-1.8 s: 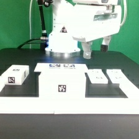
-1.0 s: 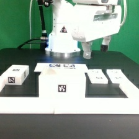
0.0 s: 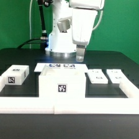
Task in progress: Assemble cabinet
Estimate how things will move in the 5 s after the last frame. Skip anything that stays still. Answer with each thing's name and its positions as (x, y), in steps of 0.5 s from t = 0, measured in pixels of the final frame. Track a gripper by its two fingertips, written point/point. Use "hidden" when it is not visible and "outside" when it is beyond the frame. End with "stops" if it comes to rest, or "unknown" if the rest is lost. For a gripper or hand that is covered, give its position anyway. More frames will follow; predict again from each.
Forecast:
white cabinet body: (62, 81) (62, 81) (62, 81) (62, 81) (62, 81) (62, 81) (63, 81) (66, 81) (70, 83) (74, 85) (95, 87)
gripper: (80, 60)/(82, 54) (75, 64)/(71, 57) (74, 64)/(70, 57) (73, 66)/(69, 59) (73, 70)/(70, 62) (72, 78)/(69, 69) (71, 77)/(69, 71) (70, 74)/(70, 74) (70, 74)/(70, 74) (79, 75)/(78, 75) (103, 81)/(103, 81)

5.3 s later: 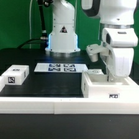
white cabinet door: (117, 76) (117, 76) (117, 76) (117, 76) (117, 76) (117, 76) (117, 76) (117, 76) (117, 76) (117, 76) (115, 73)
gripper: (110, 81)/(110, 81) (111, 82)/(110, 80) (114, 87)/(108, 77) (114, 84)/(108, 74) (117, 68)/(111, 60) (116, 69)/(110, 61) (118, 68)/(113, 61) (120, 74)/(115, 66) (117, 76)/(114, 70) (117, 74)/(116, 73) (116, 73)/(116, 73)

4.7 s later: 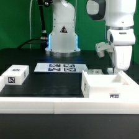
white cabinet door: (117, 75) (113, 71) (109, 67) (106, 64) (107, 65) (108, 66) (108, 68) (110, 70) (111, 72) (114, 75) (116, 78)
gripper: (117, 74)/(116, 73) (113, 68)/(112, 68) (105, 60)/(104, 60) (105, 63)/(104, 62) (105, 64)/(105, 63) (106, 64)/(106, 63) (106, 64)/(106, 64) (109, 68)/(109, 67) (109, 69)/(109, 68) (112, 72)/(111, 71) (116, 77)/(115, 77)

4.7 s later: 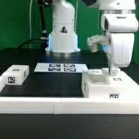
white cabinet door: (116, 78) (117, 79) (118, 80) stops
gripper: (113, 74)/(113, 74) (116, 77)/(115, 77) (116, 79)/(114, 76) (118, 82)/(112, 73) (116, 74)/(110, 66) (104, 63)/(101, 57) (104, 64)/(101, 57) (100, 62)/(99, 56) (102, 65)/(99, 59) (98, 74)/(95, 67) (99, 75)/(97, 69)

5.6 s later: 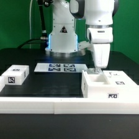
white cabinet door: (97, 76) (97, 75) (94, 71) (91, 66) (91, 66) (92, 66) (92, 67) (92, 68) (92, 68) (92, 70) (95, 72)
gripper: (98, 72)/(97, 71) (98, 72)/(97, 71) (95, 62)/(94, 61) (92, 60)/(92, 59) (93, 62)/(93, 61) (93, 62)/(93, 61) (94, 63)/(94, 63) (93, 64)/(92, 63) (93, 64)/(92, 63) (93, 66)/(93, 65) (95, 68)/(95, 67)

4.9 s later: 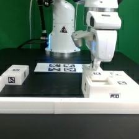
white cabinet door: (95, 72) (95, 73) (99, 77) (100, 79) stops
gripper: (96, 68)/(95, 67) (96, 69)/(95, 68) (99, 73)/(99, 72) (100, 75)/(100, 74) (102, 78)/(98, 73) (103, 80)/(97, 70) (96, 65)/(98, 60) (95, 66)/(99, 61) (89, 66)/(106, 62) (88, 67)/(112, 64) (90, 72)/(114, 70)

